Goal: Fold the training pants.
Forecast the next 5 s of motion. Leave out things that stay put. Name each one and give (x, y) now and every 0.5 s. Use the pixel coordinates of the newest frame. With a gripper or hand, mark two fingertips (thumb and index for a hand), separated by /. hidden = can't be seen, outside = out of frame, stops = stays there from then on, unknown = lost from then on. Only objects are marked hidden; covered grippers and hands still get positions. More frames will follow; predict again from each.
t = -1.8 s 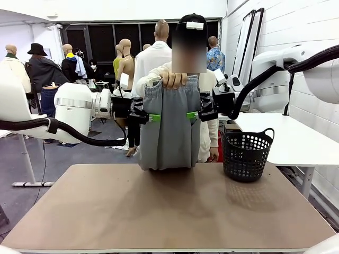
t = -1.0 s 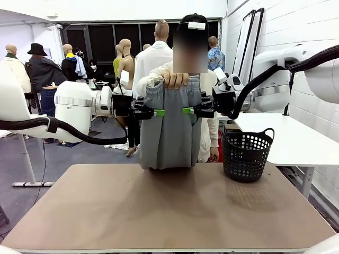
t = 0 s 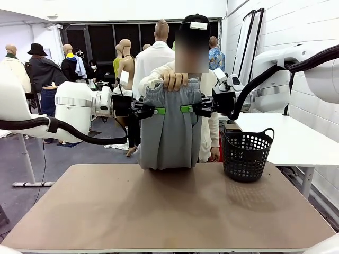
hand on the left: (181, 83)/(185, 85) (180, 81)/(184, 78) outside outside outside outside outside outside (141, 156)/(139, 161) outside outside
hand on the right: (213, 158)/(216, 162) (214, 158)/(217, 162) (210, 159)/(212, 163) (203, 160)/(203, 164) (198, 160)/(197, 165) (197, 160)/(196, 165) (197, 160)/(195, 165) (196, 161)/(195, 165) (196, 161)/(194, 165) stops

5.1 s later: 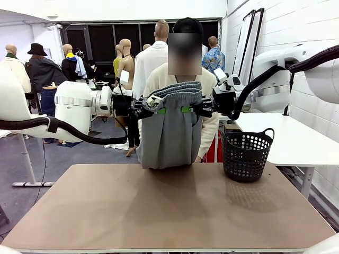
gray training pants: (171, 128) (171, 128) (171, 129) (172, 130) (171, 129) (171, 131) (170, 132) (172, 134) (172, 134) (172, 136) (172, 137)
hand on the right: (194, 162)/(193, 167) outside outside (197, 123)/(195, 128) outside outside outside outside outside outside outside

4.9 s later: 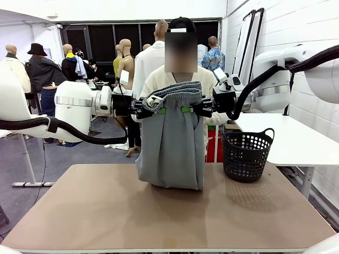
hand on the left: outside outside outside outside outside outside outside outside outside (152, 87)/(154, 90) (147, 82)/(150, 85)
hand on the right: outside outside outside outside outside outside outside outside outside (190, 86)/(189, 87) (189, 79)/(189, 81)

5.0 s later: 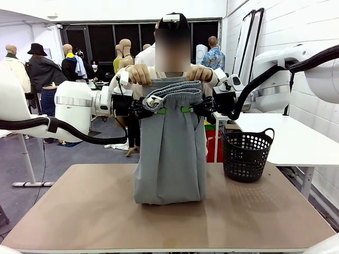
hand on the left: (147, 82)/(150, 85) (147, 82)/(149, 87) (165, 80)/(167, 76) (176, 85)/(181, 84) (176, 88)/(179, 91) (176, 87)/(180, 89) stops
hand on the right: (189, 79)/(189, 81) (187, 84)/(189, 95) (186, 84)/(188, 92) (185, 83)/(187, 88) (185, 83)/(186, 86) (185, 83)/(186, 87) (199, 78)/(199, 81) (213, 104)/(215, 106) (216, 141)/(220, 145) (215, 152)/(218, 156) (213, 157)/(215, 161)

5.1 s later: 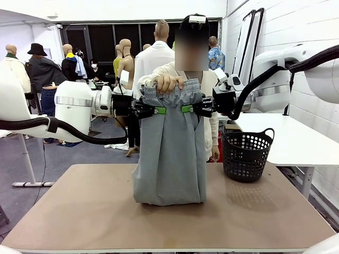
hand on the left: (177, 86)/(181, 88) (177, 87)/(181, 89) (177, 87)/(181, 89) (177, 87)/(181, 90) (177, 88)/(182, 91) (177, 88)/(182, 91) (179, 89)/(183, 92) (179, 91)/(183, 93) stops
robot's left gripper: (165, 110)/(165, 110) (165, 111)/(165, 109) (164, 116)/(164, 108) (156, 118)/(156, 106) (144, 119)/(143, 107) (137, 120)/(136, 108) (138, 118)/(137, 106) (140, 118)/(139, 106) (143, 117)/(142, 105) (145, 117)/(144, 105) (147, 118)/(147, 107)
robot's right gripper: (182, 108)/(182, 109) (182, 108)/(182, 109) (183, 105)/(185, 111) (189, 102)/(192, 113) (200, 103)/(203, 114) (211, 103)/(212, 114) (210, 102)/(209, 113) (207, 102)/(207, 112) (206, 101)/(205, 110) (201, 103)/(202, 111) (200, 103)/(202, 110)

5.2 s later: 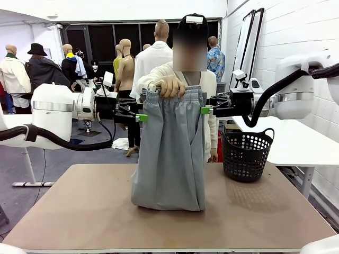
gray training pants: (171, 150) (169, 152) (169, 153) (169, 154) (169, 156) (170, 156) (171, 157) (171, 157) stops
hand on the left: (177, 93)/(180, 96) (177, 95)/(179, 99) (177, 97)/(179, 101) (176, 98)/(179, 102) (177, 99)/(184, 104) (178, 100)/(184, 104) (177, 101)/(181, 104) (178, 101)/(181, 105) (179, 102)/(182, 106) (180, 103)/(184, 107) (182, 103)/(185, 107)
robot's left gripper: (147, 118)/(147, 107) (146, 116)/(145, 105) (136, 119)/(133, 108) (136, 117)/(134, 107) (142, 114)/(141, 104) (148, 115)/(148, 106) (153, 117)/(155, 108) (155, 117)/(157, 108) (156, 117)/(158, 108) (157, 118)/(159, 109) (158, 119)/(161, 110)
robot's right gripper: (199, 103)/(201, 110) (197, 103)/(199, 110) (194, 104)/(197, 111) (193, 104)/(195, 112) (191, 106)/(194, 114) (191, 107)/(194, 115) (191, 108)/(193, 116) (188, 110)/(190, 117) (191, 111)/(194, 118) (193, 114)/(199, 120) (195, 115)/(201, 122)

